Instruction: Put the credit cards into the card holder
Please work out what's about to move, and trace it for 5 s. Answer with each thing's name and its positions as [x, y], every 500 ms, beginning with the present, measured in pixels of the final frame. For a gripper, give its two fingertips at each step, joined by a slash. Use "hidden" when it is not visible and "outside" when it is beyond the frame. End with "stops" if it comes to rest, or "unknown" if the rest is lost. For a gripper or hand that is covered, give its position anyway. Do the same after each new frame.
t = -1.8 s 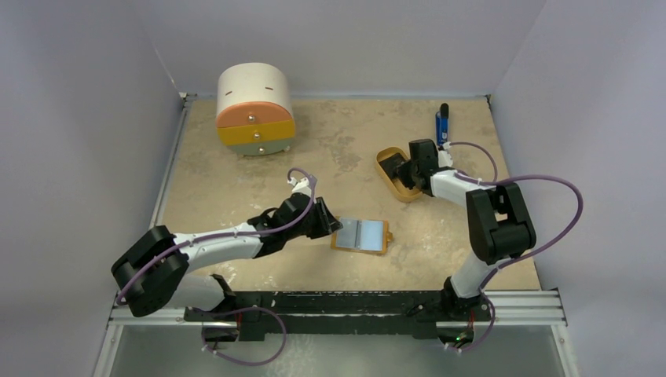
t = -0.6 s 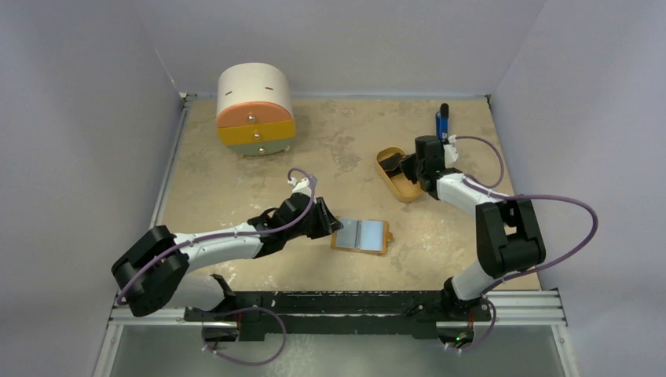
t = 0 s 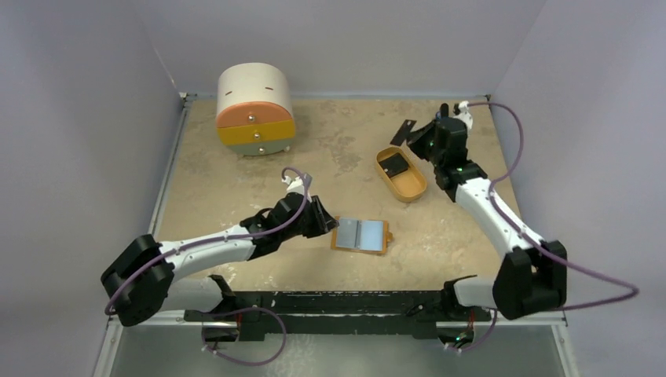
black credit card: [403, 132] [374, 190] [368, 220] [365, 239] [364, 241] [363, 239] [362, 237] [363, 236] [362, 234] stops
robot's left gripper: [333, 224]/[337, 223] [327, 217]/[331, 216] [328, 225]/[332, 224] [325, 230]/[329, 229] [322, 234]/[326, 233] [322, 237]/[327, 236] [324, 238]/[328, 238] [325, 240]/[328, 239] stops
robot's right gripper: [407, 135]/[407, 135] [383, 191]/[383, 191] [372, 235]/[372, 235] [372, 239]/[372, 239] [371, 239]/[371, 239] [370, 237]/[370, 237] [369, 237]/[369, 237] [370, 235]/[370, 235] [369, 234]/[369, 234] [367, 234]/[367, 234] [360, 236]/[360, 236]

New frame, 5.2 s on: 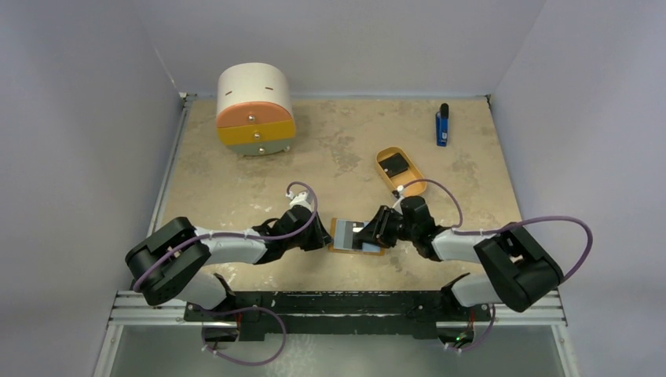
black credit card: [357, 235] [355, 235] [348, 234] [339, 232] stops
robot's left gripper: [329, 240]/[332, 240] [329, 240]/[332, 240] [330, 240]/[333, 240] [323, 236]/[326, 235] [308, 233]/[312, 232] [284, 213]/[302, 207] [279, 219]/[298, 214] [282, 225]/[300, 220] [283, 226]/[301, 221] stops
robot's right gripper: [356, 235]/[361, 238] [351, 232]/[360, 236] [343, 234]/[352, 237] [339, 232]/[349, 234] [339, 226]/[351, 228] [387, 160]/[405, 171] [400, 160]/[410, 177] [395, 162]/[403, 178] [393, 164]/[398, 175] [394, 168]/[396, 173] [396, 173]/[398, 177]

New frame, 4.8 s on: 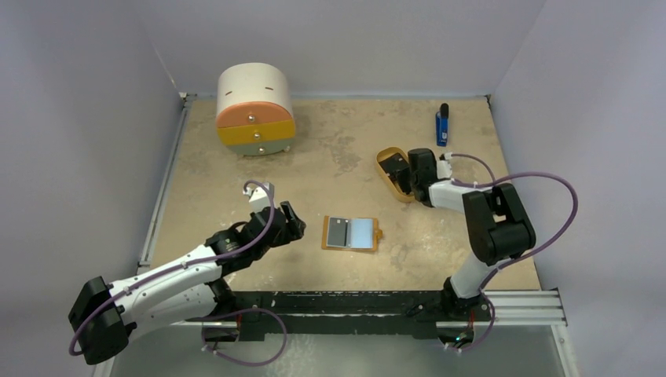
black credit card: [393, 165] [393, 164] [392, 164] [399, 160] [382, 219] [374, 238] [380, 241] [391, 235] [384, 237] [381, 242] [385, 244]
robot's left gripper: [286, 228]/[303, 224] [288, 229]/[304, 224] [289, 230]/[304, 225] [285, 226]/[302, 221] [301, 218]/[322, 214] [331, 227]/[343, 226] [334, 230]/[346, 228] [354, 232]/[367, 233] [354, 233]/[364, 234] [358, 232]/[359, 232] [358, 232]/[359, 232]
robot's right gripper: [395, 172]/[398, 177] [398, 171]/[399, 173] [399, 170]/[399, 170] [405, 125]/[405, 125] [383, 219]/[383, 219] [375, 239]/[375, 239] [382, 241]/[382, 241] [394, 235]/[394, 235] [389, 234]/[389, 234] [384, 241]/[384, 241] [387, 245]/[387, 245]

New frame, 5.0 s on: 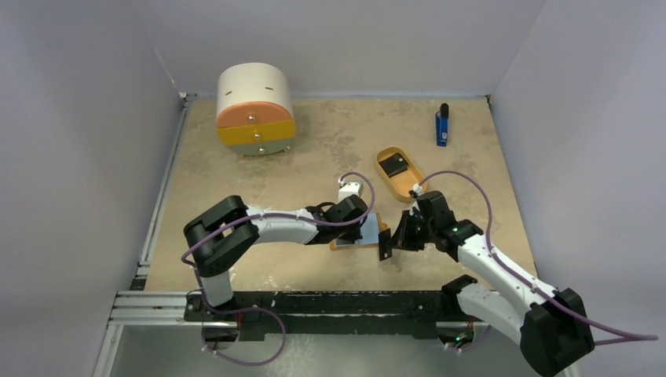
black credit card: [385, 244] [385, 243] [380, 241] [376, 240] [370, 238] [366, 238] [364, 236] [364, 236] [358, 234] [352, 235] [350, 235]
robot's left gripper: [358, 232]/[359, 232] [358, 232]/[359, 232] [358, 232]/[359, 232] [352, 233]/[359, 233] [349, 227]/[364, 228] [350, 225]/[359, 225] [352, 224]/[353, 224] [336, 225]/[337, 225] [324, 229]/[324, 229] stops
robot's right gripper: [388, 244]/[388, 244] [388, 242]/[388, 242] [383, 243]/[383, 243] [378, 240]/[378, 240] [372, 237]/[372, 237] [368, 238]/[368, 238] [368, 237]/[368, 237] [368, 235]/[368, 235] [361, 234]/[361, 234] [355, 235]/[355, 235] [352, 234]/[352, 234]

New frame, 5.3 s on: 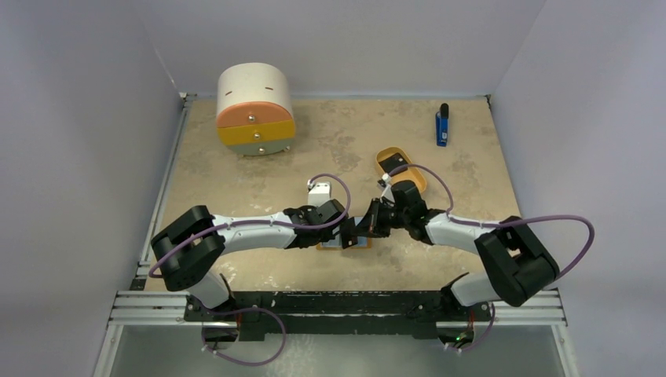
black credit card: [349, 233] [348, 234] [347, 233] [344, 230] [342, 230] [343, 231] [343, 233] [340, 233] [334, 233] stops
robot's left gripper: [324, 230]/[324, 230] [324, 230]/[324, 230] [324, 230]/[324, 230] [324, 230]/[325, 230] [320, 230]/[326, 230] [308, 228]/[312, 228] [311, 231]/[312, 231] stops
robot's right gripper: [352, 232]/[352, 232] [351, 233]/[351, 233] [350, 234]/[350, 234] [347, 229]/[347, 229] [344, 230]/[344, 230] [344, 231]/[344, 231] [342, 235]/[346, 236] [337, 236]/[343, 237] [332, 237]/[339, 239] [329, 236]/[340, 238] [334, 231]/[346, 233]

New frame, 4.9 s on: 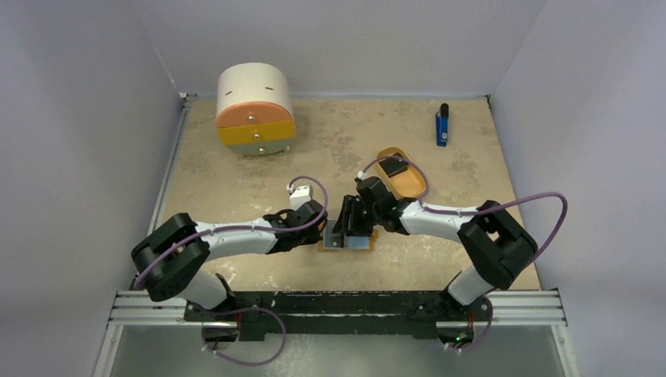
robot's left gripper: [316, 233]/[317, 233] [316, 234]/[317, 234] [313, 235]/[314, 235] [319, 219]/[320, 218] [334, 223]/[335, 223] [319, 219]/[319, 219] [308, 223]/[309, 223] stops
robot's right gripper: [334, 231]/[346, 233] [332, 231]/[343, 233] [331, 231]/[343, 233] [362, 197]/[376, 199] [401, 166]/[413, 178] [395, 164]/[403, 181] [393, 160]/[399, 176] [394, 163]/[397, 172] [395, 166]/[397, 172] [397, 171]/[398, 176] [398, 171]/[399, 173]

